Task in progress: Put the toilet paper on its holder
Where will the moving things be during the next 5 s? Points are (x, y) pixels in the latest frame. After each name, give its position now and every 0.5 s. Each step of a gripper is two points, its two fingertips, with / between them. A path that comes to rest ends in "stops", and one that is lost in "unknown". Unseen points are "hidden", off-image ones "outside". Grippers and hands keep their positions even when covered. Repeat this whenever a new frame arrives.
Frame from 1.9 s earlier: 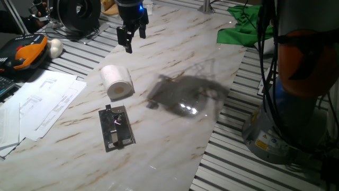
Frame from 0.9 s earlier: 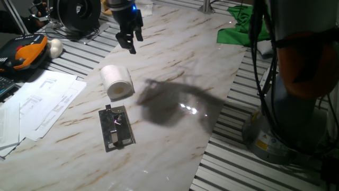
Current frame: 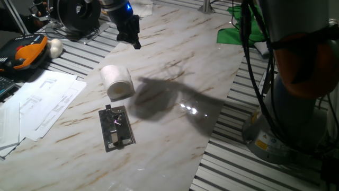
gripper: (139, 46)/(139, 46) (139, 46)/(139, 46) (139, 46)/(139, 46) (139, 45)/(139, 45) (139, 45)/(139, 45) (139, 45)/(139, 45) (139, 45)/(139, 45) (139, 45)/(139, 45) (139, 45)/(139, 45) (139, 45)/(139, 45) (127, 51)/(136, 48)

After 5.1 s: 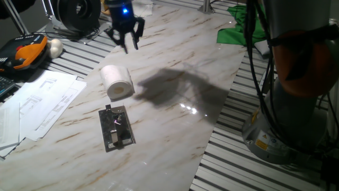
gripper: (124, 53)/(134, 49) (109, 61)/(128, 55) (103, 68)/(125, 62) (100, 71)/(123, 65) (101, 71)/(123, 65) (100, 72)/(122, 66) (98, 74)/(120, 69) (99, 77)/(120, 71) (101, 78)/(119, 74) (103, 79)/(117, 75) (103, 77)/(111, 75)

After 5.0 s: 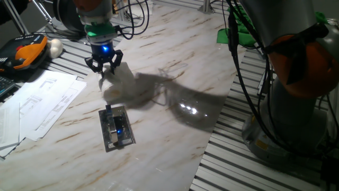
white toilet paper roll: (113, 84) (113, 84) (113, 84) (114, 84) (113, 84) (113, 84) (113, 84) (113, 85) (113, 89) (114, 91) (114, 91)
gripper: (103, 77)/(111, 75) (104, 76)/(111, 74) (104, 76)/(112, 74) (104, 76)/(112, 74) (104, 76)/(112, 74) (104, 75)/(112, 74) (104, 75)/(112, 74) (104, 77)/(112, 76) (105, 81)/(113, 80) stops

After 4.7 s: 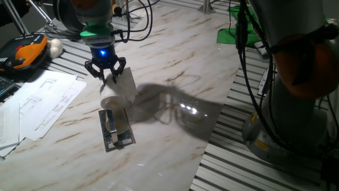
white toilet paper roll: (114, 92) (114, 91) (114, 90) (115, 89) (115, 88) (115, 88) (110, 91) (107, 93) stops
gripper: (105, 84)/(113, 83) (106, 83)/(114, 82) (106, 83)/(114, 82) (106, 82)/(114, 81) (106, 82)/(114, 80) (106, 82)/(114, 80) (103, 83)/(111, 82) (98, 87)/(106, 85) (98, 86)/(106, 84) stops

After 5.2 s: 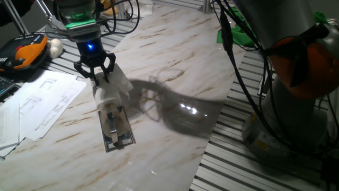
white toilet paper roll: (107, 93) (107, 98) (107, 103) (108, 106) (109, 111) (110, 115) (111, 117) stops
gripper: (98, 85)/(106, 83) (97, 89)/(105, 86) (97, 95)/(105, 92) (98, 100)/(106, 97) (99, 104)/(107, 102) (99, 107)/(107, 105) (100, 111)/(108, 109) (96, 109)/(109, 105) (95, 101)/(110, 97) (97, 85)/(106, 82) (105, 74)/(105, 74)

